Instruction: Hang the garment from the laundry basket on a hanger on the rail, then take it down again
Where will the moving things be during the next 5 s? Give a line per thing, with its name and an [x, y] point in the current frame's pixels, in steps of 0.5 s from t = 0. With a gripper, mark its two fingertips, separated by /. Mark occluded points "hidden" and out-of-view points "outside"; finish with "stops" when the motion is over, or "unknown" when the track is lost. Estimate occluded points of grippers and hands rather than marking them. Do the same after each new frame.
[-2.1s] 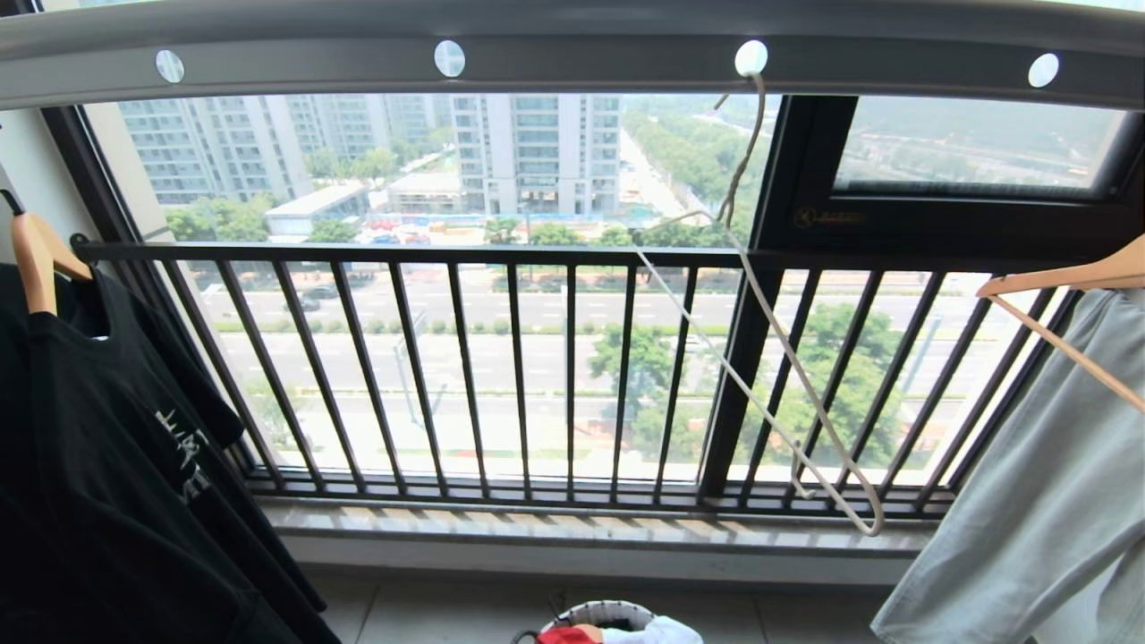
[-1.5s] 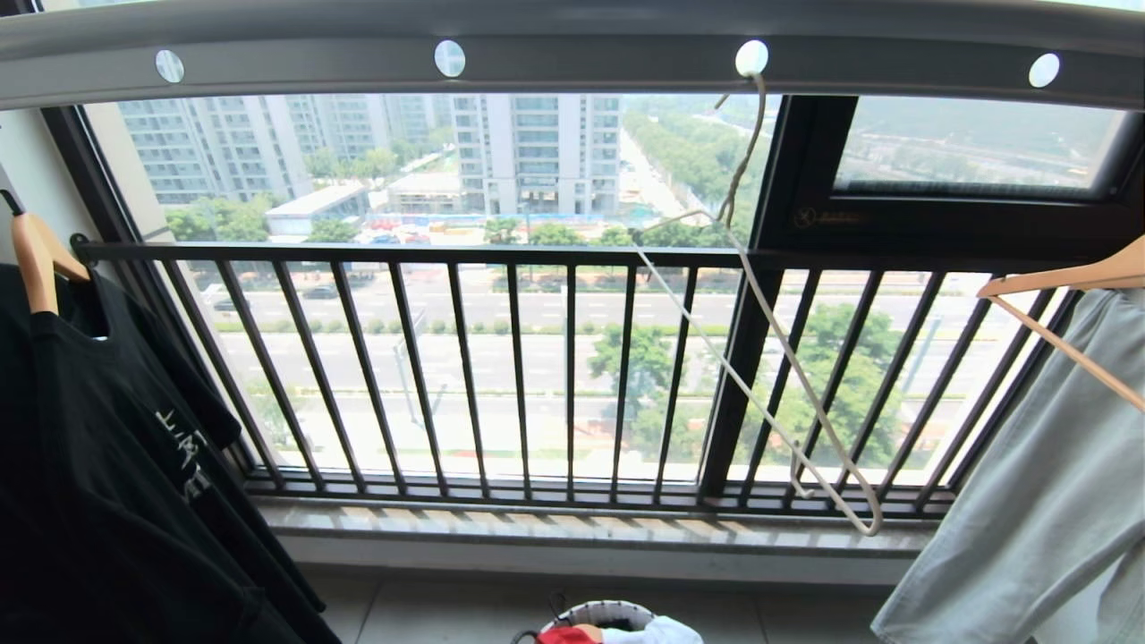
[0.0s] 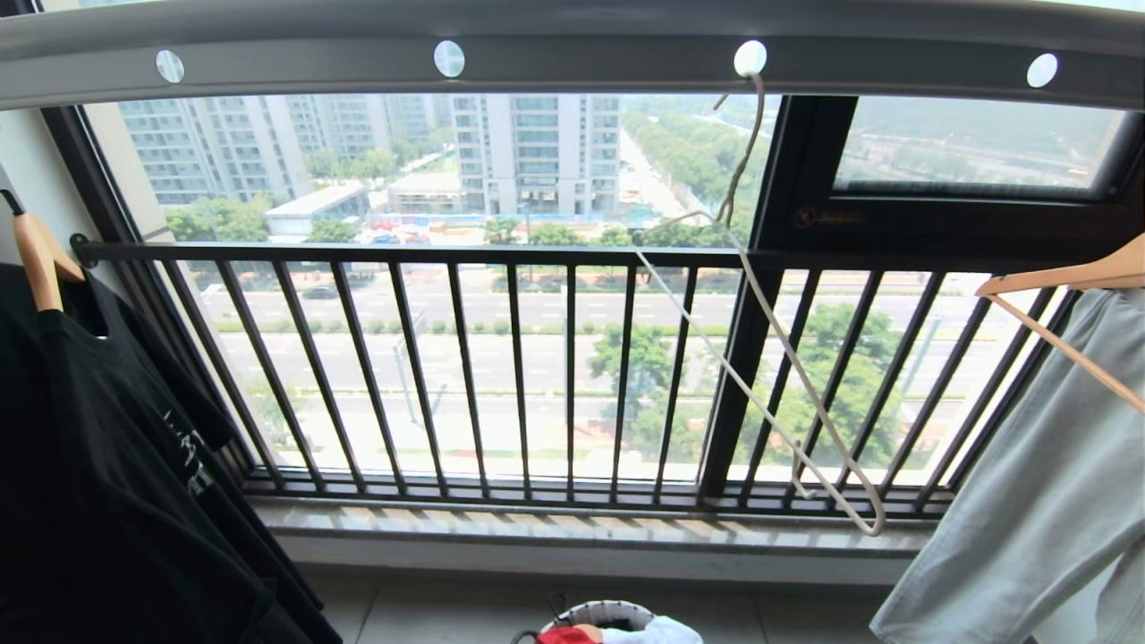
white wire hanger: [757, 322] [757, 322] [757, 322] [757, 322] [757, 322] [757, 322] [757, 322] [755, 317] [776, 293] [797, 270] [798, 276]
robot's right gripper: outside outside outside [1010, 418]/[1010, 416] [870, 369]/[898, 353] [757, 363]/[841, 326] [690, 324]/[798, 292] [686, 337]/[795, 307] [705, 341]/[783, 317] [742, 328]/[755, 324] [770, 329]/[776, 327]

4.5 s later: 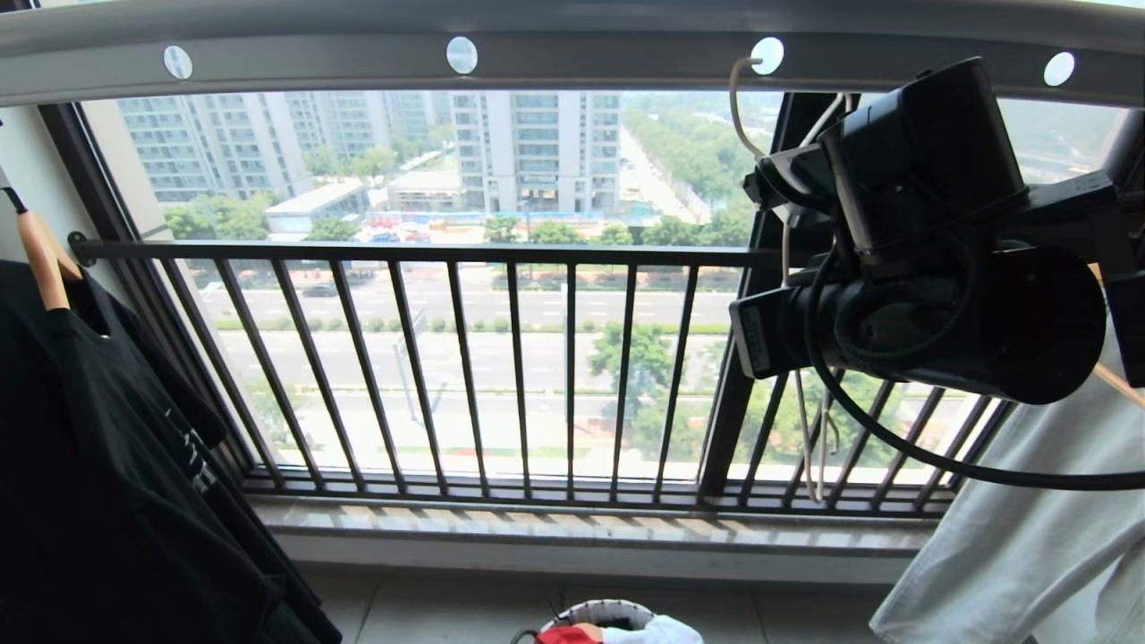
white wire hanger: [798, 268] [798, 276] [829, 287] [916, 311] [923, 419] [908, 407] [894, 380] [883, 367] [869, 356] [853, 334] [860, 309]
robot's right gripper: [746, 326]/[755, 323] [770, 331]/[776, 329] [785, 350]/[791, 348] [871, 414]/[876, 411] [939, 560]/[942, 554] [884, 521]/[887, 517] [850, 500]/[853, 496] [844, 488]/[847, 484] [824, 467]/[828, 462] [809, 441]/[813, 437] [813, 416]/[817, 412]

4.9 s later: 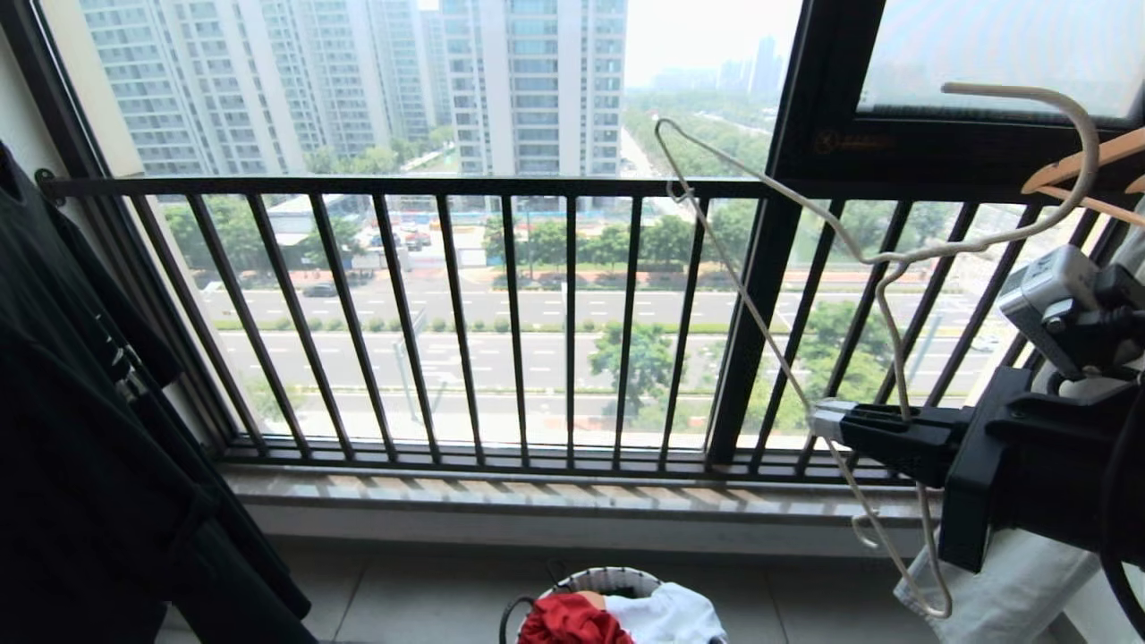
white wire hanger: [868, 306] [839, 319] [841, 319] [851, 315] [863, 308] [875, 301] [888, 294] [903, 290] [919, 284] [938, 271] [942, 264]
red shirt: [572, 624] [575, 615] [577, 604] [578, 593] [578, 591] [578, 590] [578, 585] [579, 573] [580, 560] [581, 547] [581, 540]
robot's right gripper: [814, 424]/[817, 420] [795, 432]/[798, 428] [795, 434]/[798, 430] [804, 428]/[808, 424] [819, 409]/[823, 405] [823, 404]/[826, 400] [845, 401]/[849, 398] [857, 400]/[861, 397] [868, 395]/[872, 392] [883, 388]/[887, 384] [889, 388]/[893, 384]

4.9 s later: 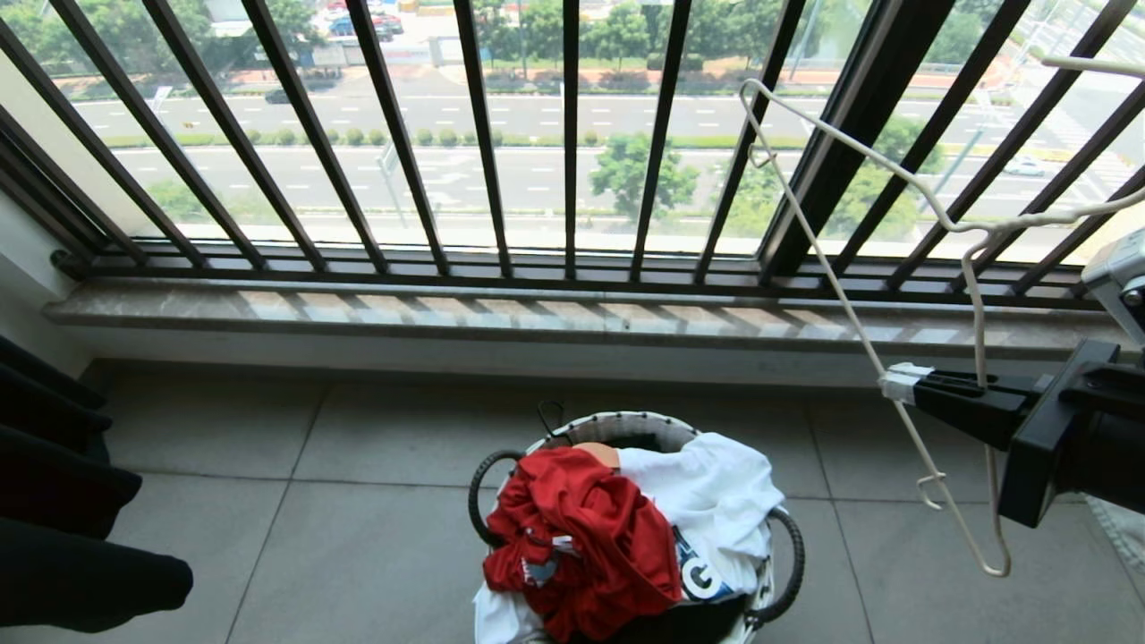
white wire hanger: [941, 267] [946, 258] [943, 263] [941, 266] [941, 264] [934, 269] [922, 272] [916, 261] stops
red shirt: [581, 540] [581, 539] [581, 538] [581, 538] [581, 538] [581, 538] [581, 538] [581, 539] [581, 540] [575, 542] [560, 554]
robot's left gripper: outside outside outside outside [275, 516]/[278, 517] [502, 520]/[508, 524] [533, 514]/[581, 536] [537, 506]/[603, 528] [544, 514]/[580, 528] [503, 538]/[507, 540] [462, 587]/[465, 591]
robot's right gripper: [887, 387]/[891, 384] [893, 384]/[897, 380] [881, 396]/[885, 392] [892, 389]/[896, 384] [896, 383]/[900, 379] [879, 386]/[883, 382] [874, 372]/[878, 368] stops

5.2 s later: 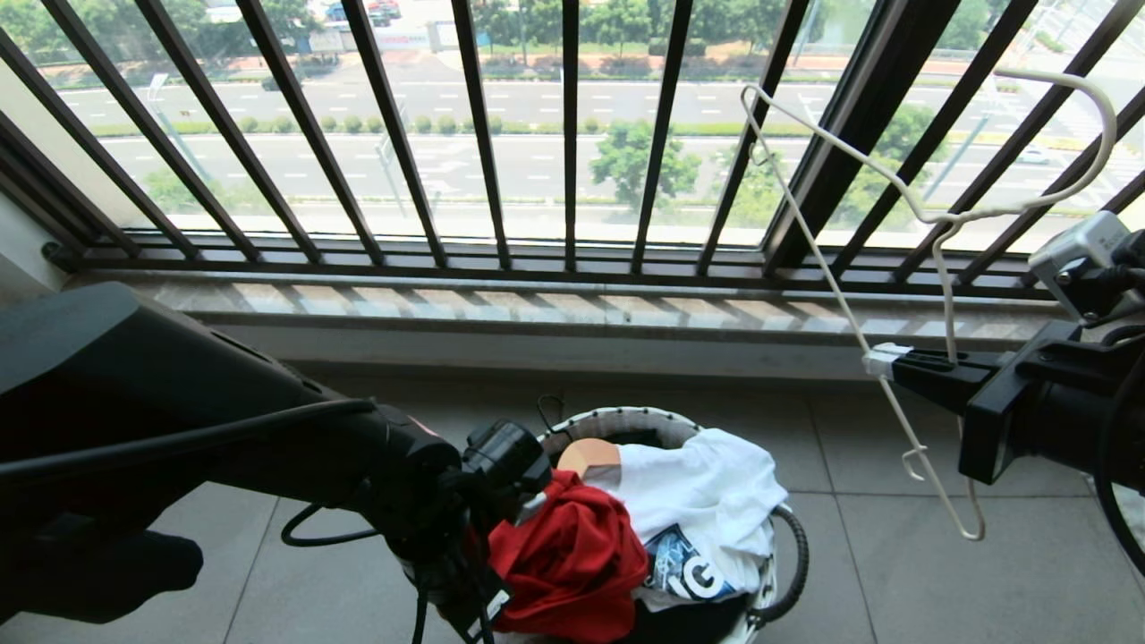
robot's left gripper: [470, 596]/[473, 599] [464, 583]/[496, 620] [447, 547]/[506, 611] [517, 539]/[526, 545] [533, 534]/[535, 535] [537, 497]/[557, 508] [508, 491]/[560, 525] [485, 526]/[540, 584] [492, 577]/outside [476, 507]/[542, 574] [499, 475]/[571, 521]

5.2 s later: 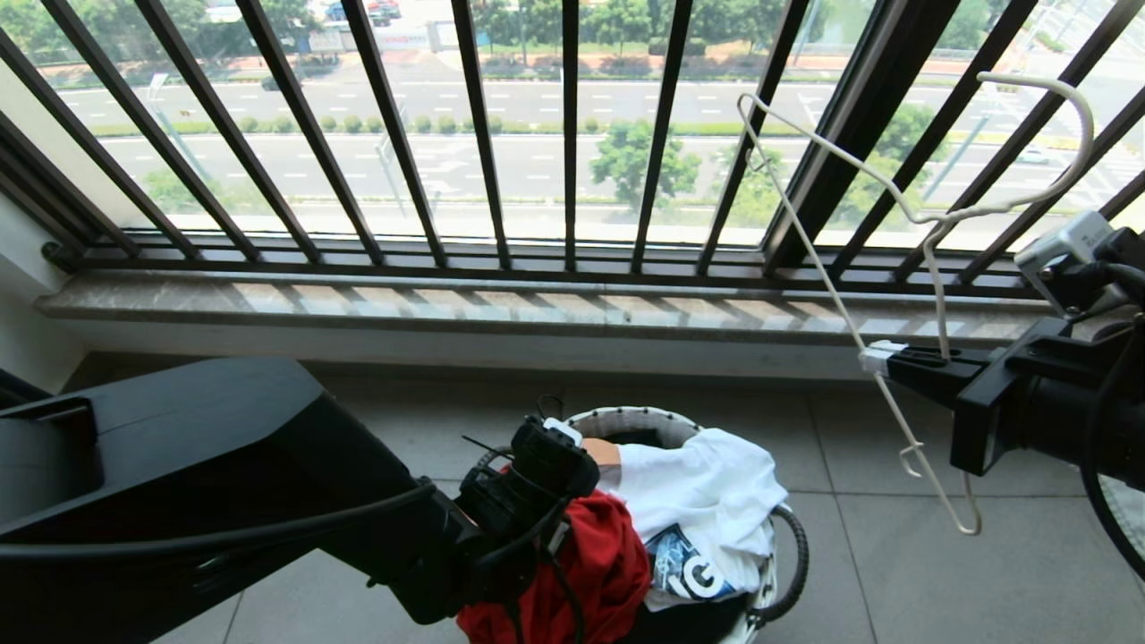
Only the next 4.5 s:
robot's left gripper: [495, 473]/[565, 515] [494, 461]/[564, 501] [505, 473]/[575, 516] [490, 459]/[559, 497] [469, 424]/[543, 457] [471, 435]/[542, 469] [484, 442]/[554, 474] [482, 436]/[552, 469] [476, 427]/[547, 458] [496, 435]/[527, 449]

